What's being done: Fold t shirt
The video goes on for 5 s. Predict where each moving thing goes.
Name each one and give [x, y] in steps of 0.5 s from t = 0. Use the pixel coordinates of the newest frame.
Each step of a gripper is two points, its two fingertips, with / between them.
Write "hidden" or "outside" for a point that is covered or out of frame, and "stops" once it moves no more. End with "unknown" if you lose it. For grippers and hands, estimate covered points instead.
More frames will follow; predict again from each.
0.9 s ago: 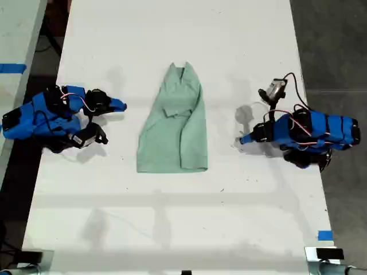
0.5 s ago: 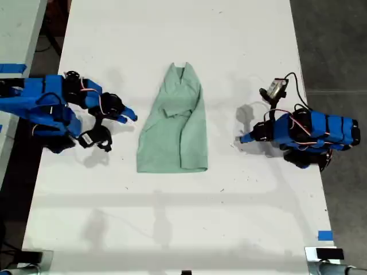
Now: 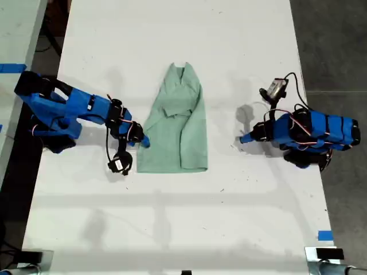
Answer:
mint green t-shirt: [174, 126] [168, 127] stops
robot's left gripper: [143, 145]/[152, 146] [134, 143]/[134, 143] [151, 135]/[151, 135] [165, 139]/[171, 139] [166, 136]/[173, 135] [172, 142]/[178, 142] [156, 124]/[159, 122] [128, 122]/[129, 122] stops

